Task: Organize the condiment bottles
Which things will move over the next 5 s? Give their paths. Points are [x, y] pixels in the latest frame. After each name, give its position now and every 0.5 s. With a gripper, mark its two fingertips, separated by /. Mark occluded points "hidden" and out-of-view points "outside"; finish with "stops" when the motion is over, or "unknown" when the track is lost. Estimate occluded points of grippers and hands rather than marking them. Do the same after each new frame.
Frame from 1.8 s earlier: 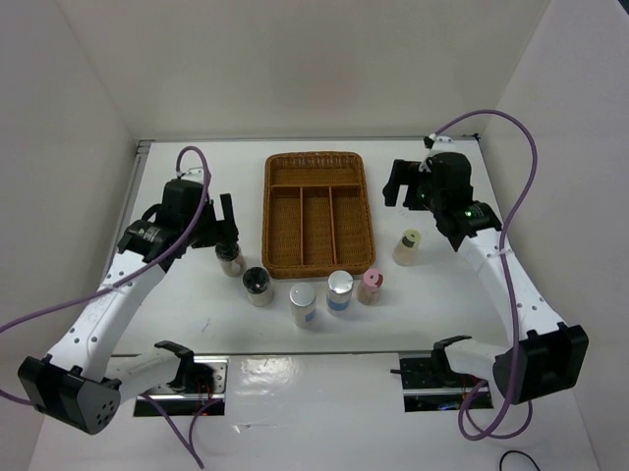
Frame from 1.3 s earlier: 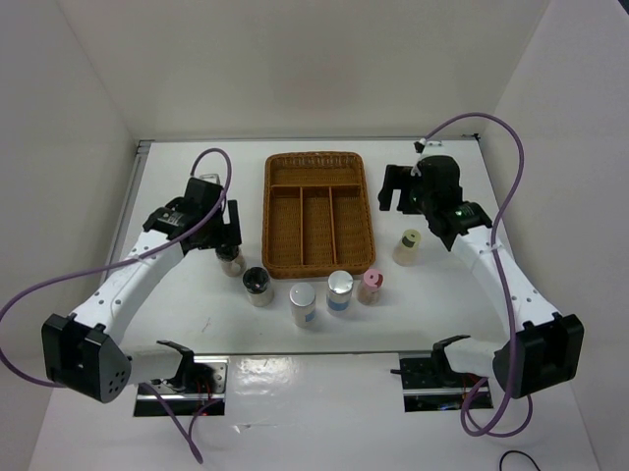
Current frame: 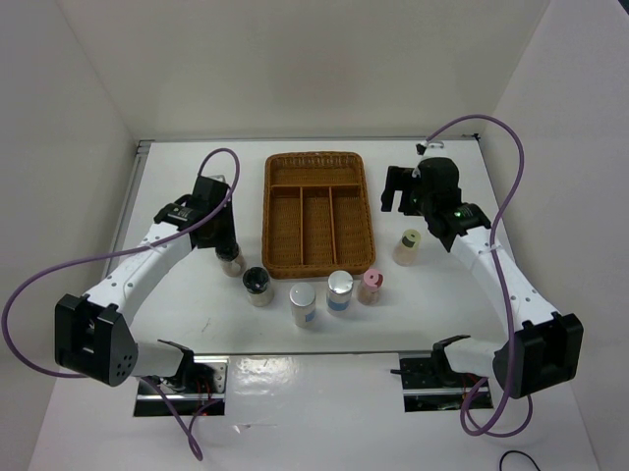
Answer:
black-capped brown spice bottle: [230, 258] [230, 258] [228, 253] [232, 214] [253, 190] [281, 191] [283, 198] stops
robot's left gripper: [216, 242]/[232, 240] [218, 243]/[231, 241] [220, 244]/[229, 243] [214, 191]/[224, 190] [249, 176]/[259, 176] [273, 175]/[281, 176] [277, 182]/[286, 183] [275, 181]/[291, 183] [265, 173]/[296, 178] [225, 176]/[261, 177] [219, 199]/[254, 200]
robot's right gripper: [383, 197]/[416, 198] [384, 198]/[417, 200] [384, 198]/[418, 200] [389, 196]/[422, 200] [398, 197]/[432, 205] [417, 198]/[449, 209] [407, 208]/[438, 218] [404, 216]/[434, 226] [402, 222]/[431, 235] [395, 231]/[422, 242] [400, 235]/[416, 242]

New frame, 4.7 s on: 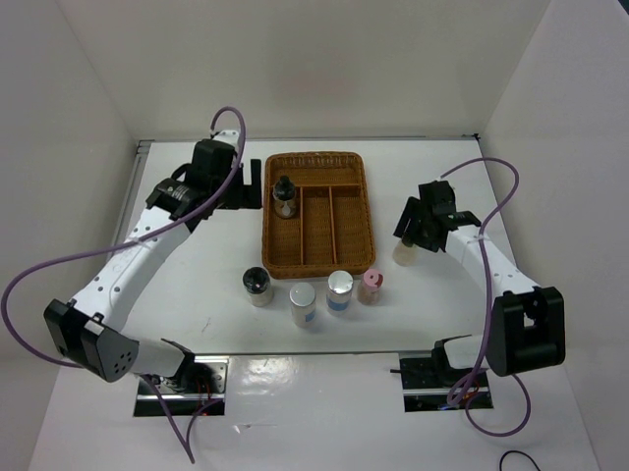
yellow-capped bottle: [407, 247] [403, 242] [378, 195] [347, 189] stops
black-lidded white powder jar: [258, 287] [258, 287] [258, 287] [258, 287] [258, 287] [258, 287] [258, 287] [258, 287] [258, 286] [259, 272] [267, 239]
robot's left gripper: [224, 194]/[259, 196] [217, 205]/[253, 206] [215, 229]/[249, 230] [223, 236]/[256, 238] [225, 239]/[258, 242] [236, 258]/[267, 264] [241, 267]/[266, 273] [248, 270]/[262, 273] [250, 272]/[258, 274] [254, 260]/[257, 261] [264, 217]/[268, 217]
robot's right gripper: [397, 234]/[419, 243] [399, 234]/[416, 241] [388, 162]/[405, 167] [340, 176]/[356, 177] [340, 179]/[357, 179] [335, 183]/[364, 183] [352, 172]/[385, 173] [365, 195]/[398, 198] [366, 198]/[399, 201] [368, 207]/[402, 211] [370, 223]/[403, 229]

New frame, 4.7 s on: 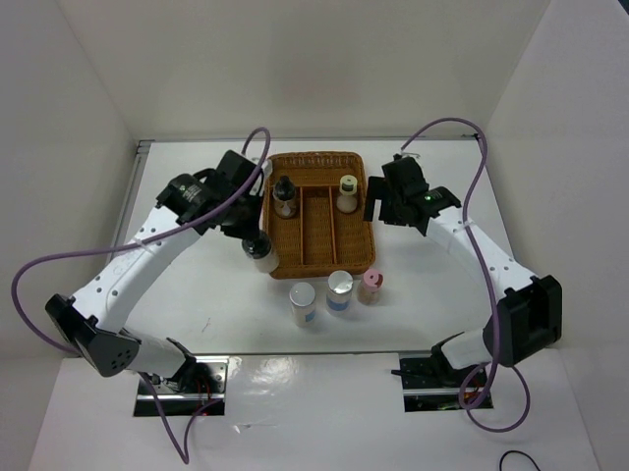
black-lidded white powder jar: [260, 251] [272, 231] [282, 219] stops
pink-capped bottle: [370, 287] [370, 287] [370, 287] [370, 287] [368, 287] [365, 285] [365, 256] [362, 217] [355, 204] [351, 213] [350, 212]
robot's left gripper: [255, 236]/[258, 236] [273, 213]/[276, 213] [281, 205]/[284, 206] [275, 197]/[296, 203] [263, 182]/[296, 189] [246, 188]/[281, 195] [239, 202]/[273, 210] [244, 219]/[276, 229] [247, 228]/[277, 238] [268, 242]/[293, 259] [292, 271]/[312, 294]
robot's right gripper: [369, 215]/[403, 218] [371, 235]/[404, 242] [370, 246]/[402, 256] [359, 260]/[391, 269] [351, 271]/[379, 278] [358, 277]/[377, 281] [354, 243]/[373, 249] [361, 205]/[379, 209] [347, 194]/[364, 196] [340, 201]/[368, 204] [364, 187]/[396, 195]

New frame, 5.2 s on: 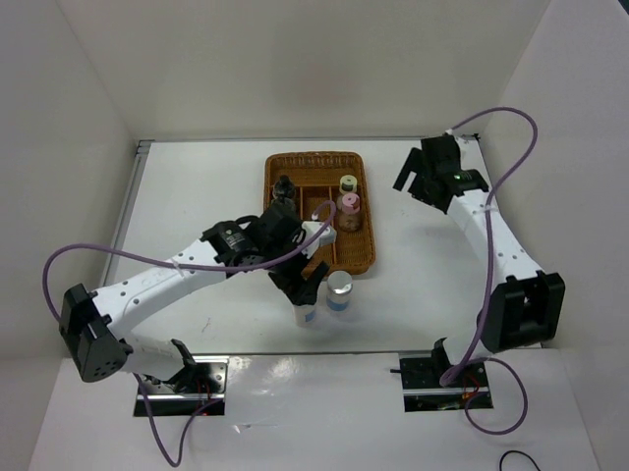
silver-lidded white shaker: [303, 304] [302, 303] [305, 270] [302, 230] [309, 204] [318, 192] [315, 191] stops
silver-lidded blue-label shaker: [339, 292] [339, 292] [339, 292] [339, 292] [339, 292] [339, 292] [339, 292] [339, 292] [339, 292] [336, 284] [323, 246]
robot's left gripper: [295, 278]/[315, 302] [292, 283]/[312, 306] [290, 279]/[305, 296] [291, 210]/[313, 224] [300, 173]/[322, 182] [310, 173]/[331, 181] [306, 174]/[325, 181] [308, 174]/[327, 181] [304, 178]/[331, 187] [291, 134]/[324, 142] [214, 134]/[251, 134]
robot's right gripper: [400, 187]/[431, 201] [407, 198]/[437, 214] [404, 200]/[433, 215] [382, 204]/[415, 210] [352, 241]/[384, 234] [339, 256]/[369, 246] [321, 279]/[348, 262] [321, 281]/[349, 265] [322, 288]/[347, 275] [326, 285]/[347, 275] [314, 234]/[337, 225]

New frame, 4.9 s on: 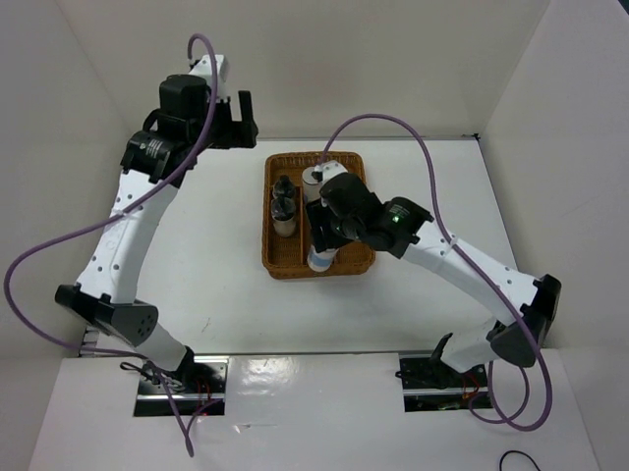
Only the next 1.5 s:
silver-lidded blue-label shaker: [323, 250] [323, 228] [320, 216] [317, 219]
robot's left gripper: [221, 127]/[258, 129] [186, 163]/[224, 161] [181, 174]/[219, 172] [181, 188]/[219, 186]
robot's right gripper: [312, 238]/[335, 229] [318, 211]/[339, 203] [308, 203]/[328, 194] [303, 210]/[322, 202]

